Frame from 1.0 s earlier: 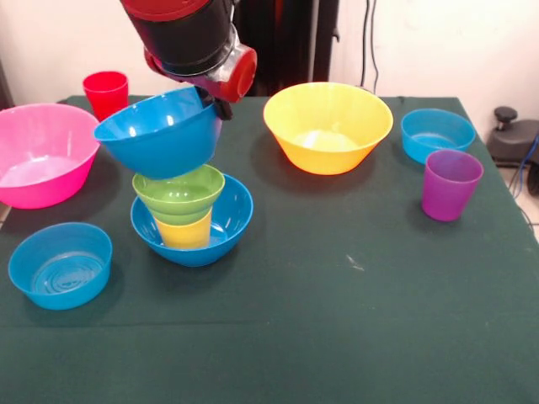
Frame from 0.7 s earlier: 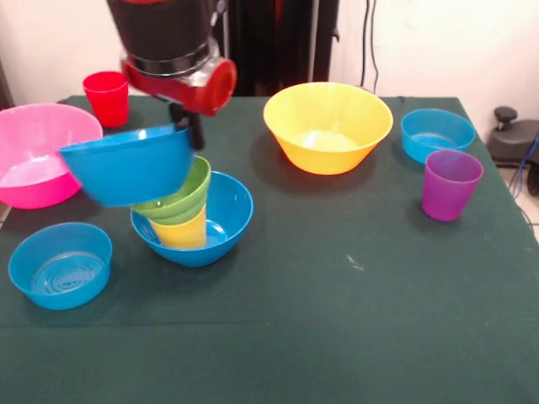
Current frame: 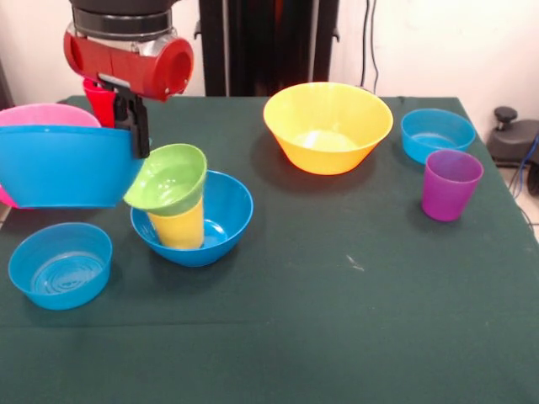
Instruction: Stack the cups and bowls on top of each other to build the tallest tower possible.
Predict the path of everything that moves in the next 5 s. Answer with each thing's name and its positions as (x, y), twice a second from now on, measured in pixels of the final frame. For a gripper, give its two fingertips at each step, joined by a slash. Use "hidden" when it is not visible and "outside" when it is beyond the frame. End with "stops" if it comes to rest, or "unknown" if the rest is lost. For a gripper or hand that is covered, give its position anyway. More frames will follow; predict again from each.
large blue bowl: (64, 165) (76, 137) (125, 100) (152, 85) (155, 95) (154, 117) (156, 130) (155, 141) (154, 150) (147, 151) (146, 151)
gripper: (135, 158)/(135, 158) (147, 134)/(147, 134) (202, 86)/(202, 86) (226, 66)/(226, 66) (228, 74)/(228, 74) (225, 97)/(225, 97) (224, 112)/(224, 112) (225, 127)/(225, 127) (223, 136)/(223, 136) (211, 137)/(211, 137) (210, 138)/(210, 138)

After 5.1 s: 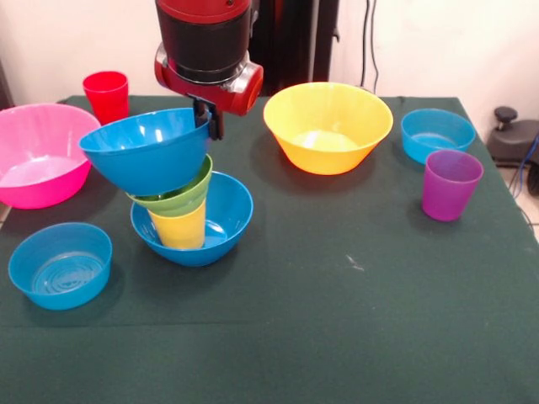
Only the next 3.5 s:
large blue bowl: (147, 151) (152, 150) (169, 147) (180, 142) (181, 137) (172, 133) (152, 132) (152, 131)
gripper: (211, 138)/(211, 138) (215, 137)/(215, 137) (233, 134)/(233, 134) (252, 126)/(252, 126) (252, 122)/(252, 122) (242, 117)/(242, 117) (219, 116)/(219, 116) (220, 116)/(220, 116)

